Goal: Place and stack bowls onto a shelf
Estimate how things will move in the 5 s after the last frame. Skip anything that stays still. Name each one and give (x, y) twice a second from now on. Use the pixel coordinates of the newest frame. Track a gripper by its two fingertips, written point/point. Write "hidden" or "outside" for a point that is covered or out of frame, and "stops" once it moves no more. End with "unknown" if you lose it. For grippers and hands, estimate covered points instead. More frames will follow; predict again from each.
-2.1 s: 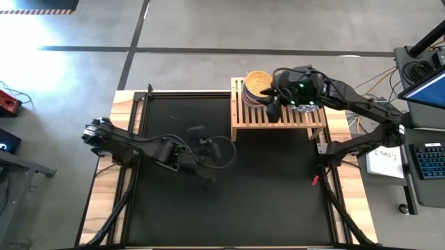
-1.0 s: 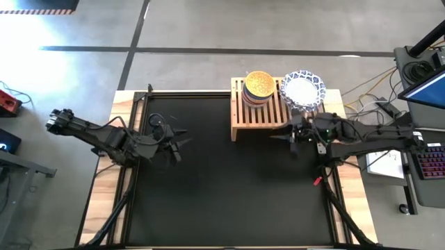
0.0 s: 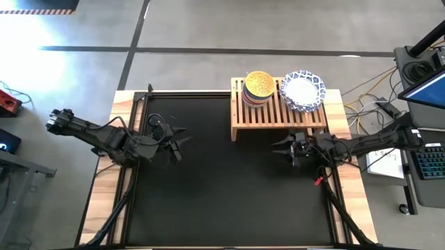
left gripper: (187, 128)/(192, 137) (187, 128)/(192, 137) (186, 128)/(191, 137) (186, 128)/(191, 137) (187, 128)/(192, 137) (187, 129)/(192, 137) (188, 130)/(193, 138) (186, 130)/(190, 138) (180, 128)/(184, 135) (174, 126)/(178, 133) (170, 124)/(175, 131)
right gripper: (271, 144)/(271, 151) (271, 144)/(271, 151) (273, 143)/(273, 150) (281, 137)/(283, 144) (292, 133)/(294, 140) (298, 130)/(301, 137) stops

